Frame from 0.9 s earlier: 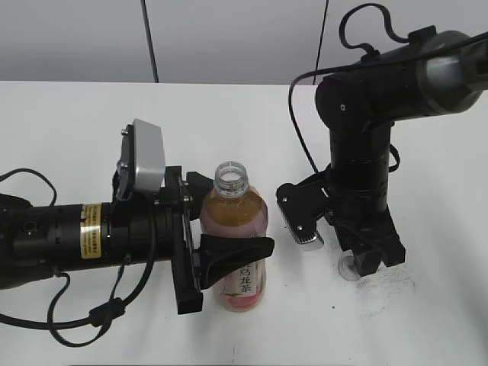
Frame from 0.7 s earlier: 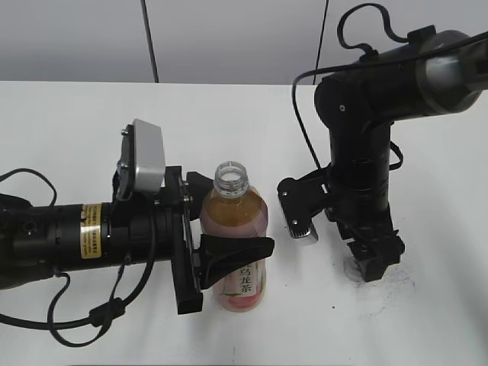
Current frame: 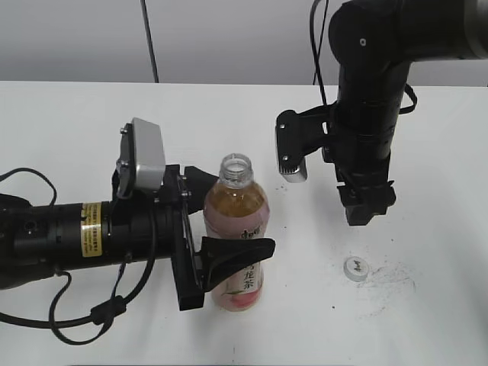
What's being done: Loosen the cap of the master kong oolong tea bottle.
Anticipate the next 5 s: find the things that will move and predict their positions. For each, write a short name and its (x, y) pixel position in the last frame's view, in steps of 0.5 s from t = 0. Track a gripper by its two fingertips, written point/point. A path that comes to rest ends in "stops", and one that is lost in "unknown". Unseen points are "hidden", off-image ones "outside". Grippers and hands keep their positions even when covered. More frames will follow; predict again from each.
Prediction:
robot's left gripper: (255, 200)/(268, 240) (250, 186)/(268, 227) (244, 141)/(266, 182) (236, 89)/(261, 134) (169, 12)/(206, 67) outside/(31, 101) outside outside stops
robot's right gripper: (358, 222)/(345, 186) (356, 220)/(344, 183) (347, 195)/(340, 159) (348, 187)/(344, 151) (339, 169)/(354, 137) (352, 120)/(382, 88) (457, 173)/outside outside outside stops

